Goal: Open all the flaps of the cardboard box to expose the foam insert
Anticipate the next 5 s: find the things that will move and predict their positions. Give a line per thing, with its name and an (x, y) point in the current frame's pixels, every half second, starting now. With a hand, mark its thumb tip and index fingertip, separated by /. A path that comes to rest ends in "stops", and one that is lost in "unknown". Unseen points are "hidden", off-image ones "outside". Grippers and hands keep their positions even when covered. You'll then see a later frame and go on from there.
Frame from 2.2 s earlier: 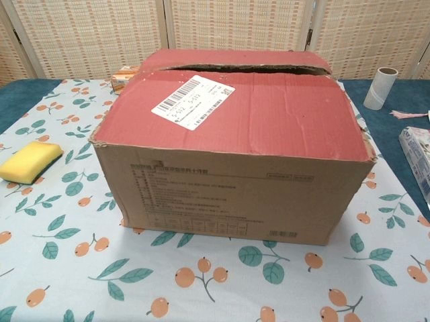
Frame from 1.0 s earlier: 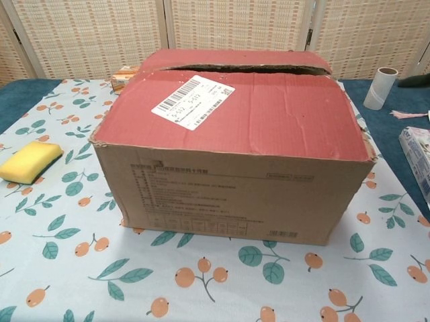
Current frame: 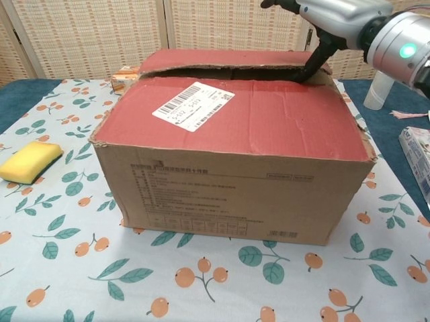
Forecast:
cardboard box with red flaps: (232, 145) (233, 134) (233, 128) (233, 138) (232, 145) (232, 145) (232, 145) (232, 145) (233, 134) (230, 124) (226, 175)
right robot hand: (294, 81)/(262, 5) outside outside outside outside (347, 17)/(315, 3) (345, 35)/(307, 21) (342, 63)/(294, 51) (344, 36)/(295, 27) (365, 17)/(339, 2) outside

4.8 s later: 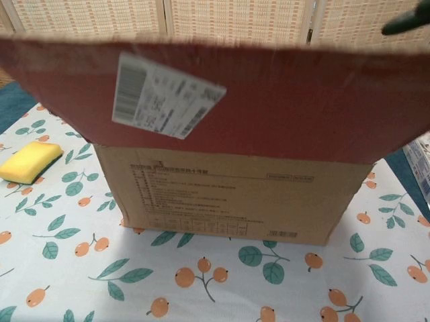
cardboard box with red flaps: (224, 127) (228, 187) (230, 181) (229, 182) (229, 182) (231, 182) (235, 181) (247, 177) (264, 167) (264, 174) (255, 184)
right robot hand: (383, 31)/(393, 0) outside (341, 85)/(315, 40) (253, 105)/(253, 80) (208, 104)/(229, 84) (210, 112)/(231, 92) (223, 113)/(242, 95) (241, 84)/(262, 66) outside outside outside

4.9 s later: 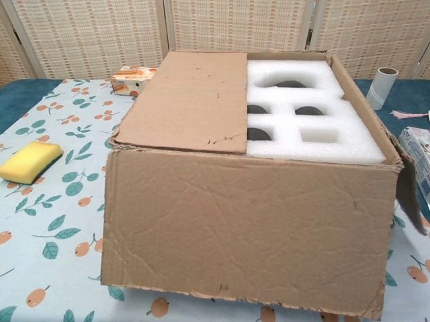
cardboard box with red flaps: (255, 184) (255, 184) (255, 184) (255, 184) (255, 184) (255, 184) (254, 183) (245, 181) (239, 178) (238, 174) (235, 173)
left robot hand: outside outside (107, 26)/(143, 73) (205, 41)/(231, 85) (241, 61)/(259, 99) (240, 72)/(253, 108) (235, 74)/(245, 107) (225, 58)/(235, 89) (206, 20)/(213, 54) outside outside

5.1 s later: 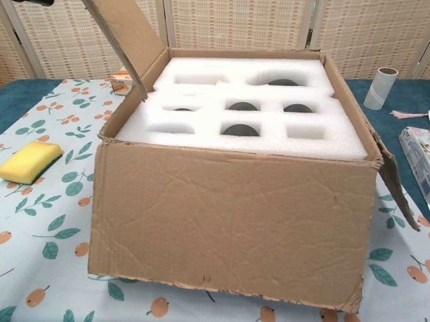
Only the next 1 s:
cardboard box with red flaps: (234, 173) (225, 171) (235, 178)

